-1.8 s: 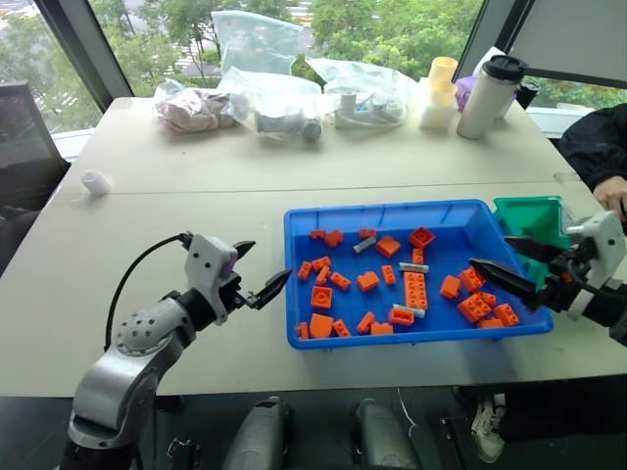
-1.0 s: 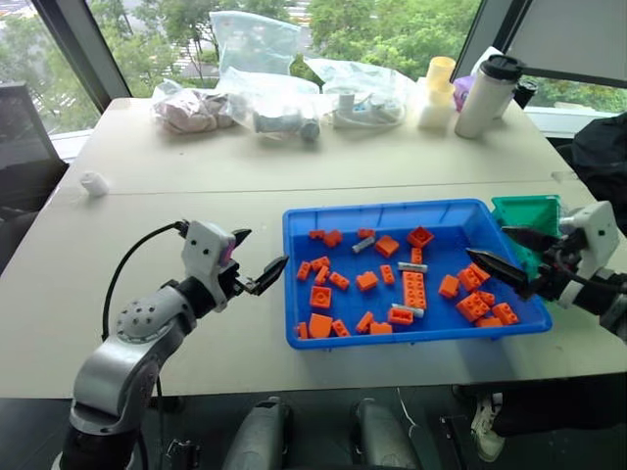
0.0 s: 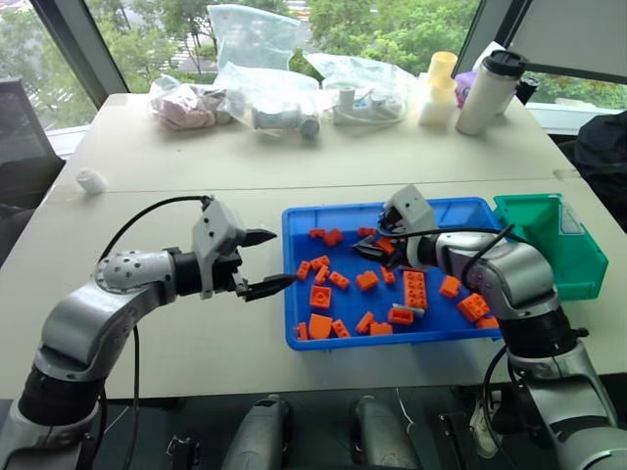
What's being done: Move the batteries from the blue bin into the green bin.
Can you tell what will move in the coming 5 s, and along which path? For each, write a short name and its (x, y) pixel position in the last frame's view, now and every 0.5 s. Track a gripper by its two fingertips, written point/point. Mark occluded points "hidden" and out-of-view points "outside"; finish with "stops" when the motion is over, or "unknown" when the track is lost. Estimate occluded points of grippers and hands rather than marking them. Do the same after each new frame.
gray battery: (363, 243) (356, 240) (348, 238) (343, 236) (342, 236) (342, 236) (421, 190) hidden hidden hidden hidden
left gripper: (277, 235)/(298, 277) (278, 236)/(299, 278) (279, 237)/(301, 279) (279, 244)/(300, 286) (276, 255)/(295, 297) (269, 251)/(291, 293) (297, 219)/(321, 259) (323, 219)/(342, 262) (347, 230)/(360, 276) (303, 252)/(314, 299) (296, 257)/(306, 304)
right gripper: (376, 227)/(353, 247) (367, 229)/(349, 251) (358, 230)/(346, 254) (349, 226)/(337, 254) (338, 216)/(324, 251) (333, 230)/(328, 242) (400, 168)/(395, 173) (469, 177)/(464, 182) (535, 209)/(530, 213) (457, 249)/(443, 280) (411, 265)/(413, 311)

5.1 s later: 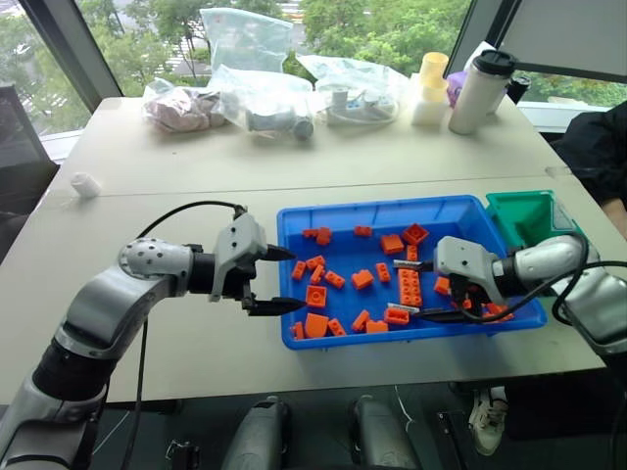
gray battery: (404, 308) (404, 308) (400, 297) (408, 237) (555, 221) (532, 253) hidden hidden hidden hidden hidden
gray battery: (409, 264) (408, 262) (406, 246) (405, 240) (403, 239) (403, 239) (407, 240) (406, 240) (412, 244) (461, 249) (511, 254)
left gripper: (297, 257)/(307, 304) (295, 255)/(307, 302) (293, 257)/(305, 303) (300, 240)/(315, 287) (350, 212)/(363, 258) (353, 225)/(362, 271) (311, 234)/(319, 283) (302, 236)/(312, 284) (307, 236)/(318, 283) (335, 225)/(347, 273) (363, 214)/(375, 263)
right gripper: (405, 266)/(410, 314) (388, 273)/(401, 320) (394, 292)/(393, 302) (403, 231)/(401, 241) (545, 201)/(543, 214) (530, 206)/(525, 210) (434, 206)/(403, 232) (402, 229)/(387, 253) (404, 236)/(398, 243) (457, 226)/(450, 232) (509, 216)/(503, 222)

